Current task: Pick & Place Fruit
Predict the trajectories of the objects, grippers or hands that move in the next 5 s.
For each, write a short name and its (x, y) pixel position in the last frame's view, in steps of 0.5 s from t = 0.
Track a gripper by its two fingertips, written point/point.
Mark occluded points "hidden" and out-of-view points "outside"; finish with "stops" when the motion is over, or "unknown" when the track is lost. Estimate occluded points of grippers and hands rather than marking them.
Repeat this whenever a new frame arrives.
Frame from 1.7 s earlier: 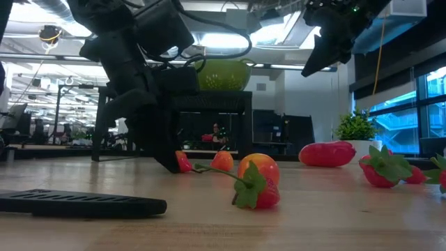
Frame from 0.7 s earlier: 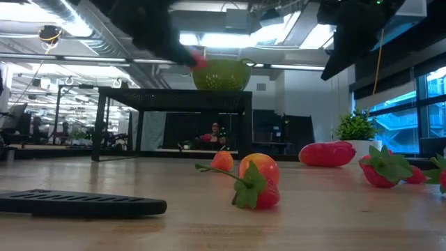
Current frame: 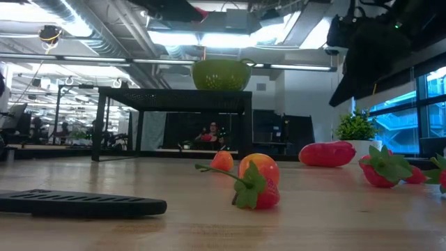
small red fruit: (198, 15) (199, 25) (205, 43) hidden hidden hidden hidden hidden hidden hidden hidden
robot's left gripper: (201, 20)/(203, 19) (200, 31)/(203, 30) (206, 46)/(210, 44) (207, 69)/(211, 66) (206, 71)/(211, 67) (206, 71)/(211, 67) (205, 67)/(211, 62) (188, 50)/(191, 43) (164, 65)/(164, 59) (140, 83)/(136, 75) (128, 76)/(123, 65)
robot's right gripper: (332, 105)/(332, 105) (326, 99)/(326, 100) (325, 98)/(325, 99) (325, 98)/(325, 99) (324, 97)/(324, 98) (324, 97)/(324, 98) (327, 100)/(327, 100) (340, 109)/(340, 109) (354, 113)/(354, 113) (369, 123)/(370, 124) (362, 125)/(369, 128)

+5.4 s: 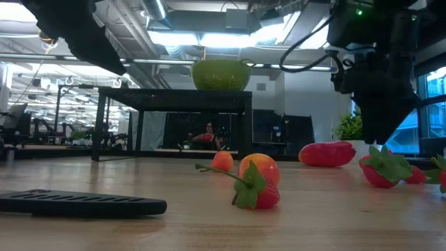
small red fruit: (369, 164) (369, 164) (369, 164) (369, 164) (354, 149) (304, 117) (272, 87) (247, 59) (226, 33) (224, 23) (230, 42)
robot's left gripper: (125, 73)/(119, 62) (126, 72)/(121, 62) (126, 72)/(121, 62) (126, 73)/(120, 62) (124, 76)/(119, 64) (132, 83)/(131, 73) (143, 84)/(144, 78) (185, 45)/(187, 39) (188, 47)/(190, 41) (152, 87)/(151, 81) (141, 86)/(137, 78)
robot's right gripper: (369, 145)/(379, 145) (361, 161)/(376, 156) (365, 173)/(378, 169) (369, 172)/(376, 170) (356, 160)/(362, 159) (297, 119)/(303, 123) (258, 87)/(263, 95) (236, 58)/(239, 68) (219, 31)/(221, 41) (218, 11)/(221, 20) (229, 37)/(233, 43)

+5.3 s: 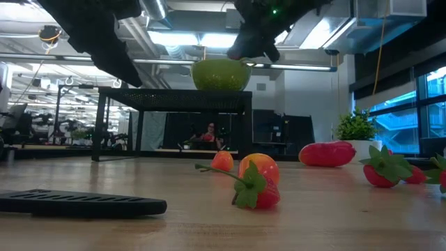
robot's left gripper: (140, 86)/(137, 78) (141, 86)/(137, 78) (141, 86)/(137, 78) (139, 88)/(135, 81) (134, 89)/(128, 80) (149, 79)/(145, 68) (148, 80)/(143, 66) (125, 82)/(112, 58) (114, 33)/outside (59, 55)/(16, 15) (9, 106)/outside
robot's right gripper: (228, 56)/(232, 61) (232, 66)/(236, 70) (234, 69)/(240, 73) (231, 65)/(239, 72) (237, 49)/(246, 57) (263, 46)/(267, 51) (285, 49)/(286, 52) (293, 79)/(294, 80) (292, 79)/(293, 82) (290, 76)/(292, 80) (289, 74)/(290, 77)

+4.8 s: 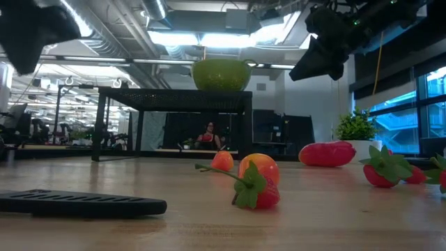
knife with black sheath: (73, 204) (73, 204) (73, 204) (73, 204) (73, 202) (79, 194) (79, 190) (77, 189) (86, 151) (105, 22) (63, 6)
robot's left gripper: (28, 75)/outside outside outside outside outside outside outside outside outside (22, 59)/(2, 48) (81, 10)/(73, 1)

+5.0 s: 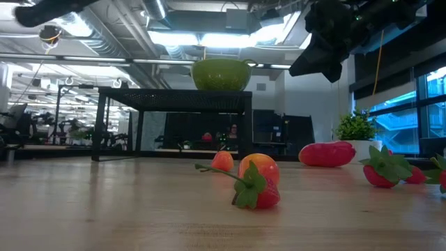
knife with black sheath: (63, 6) (108, 9) (137, 12) (149, 21) (153, 35) (151, 49) (148, 64) (144, 80) (142, 90) stops
robot's left gripper: (81, 10)/(73, 1) (125, 10)/(123, 4) (139, 17)/(141, 13) (146, 28)/(151, 24) (147, 42)/(152, 38) (146, 51)/(152, 47) (147, 73)/(153, 70) (144, 89)/(150, 86) (140, 94)/(147, 92) stops

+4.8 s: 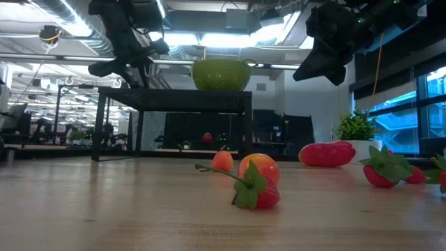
robot's left gripper: (139, 94)/(146, 92) (138, 95)/(147, 91) (142, 91)/(153, 86) (141, 80)/(150, 73) (139, 54)/(144, 47) (147, 57)/(150, 47) (143, 63)/(144, 51) (132, 54)/(132, 41) (127, 49)/(125, 35) stops
robot's right gripper: (294, 78)/(294, 79) (294, 78)/(294, 80) (294, 78)/(294, 80) (295, 77)/(295, 78) (299, 59)/(299, 60) (346, 50)/(346, 51) (409, 77)/(408, 77) outside/(445, 126) outside/(426, 153) (426, 181)/(408, 171) (418, 183)/(407, 177)

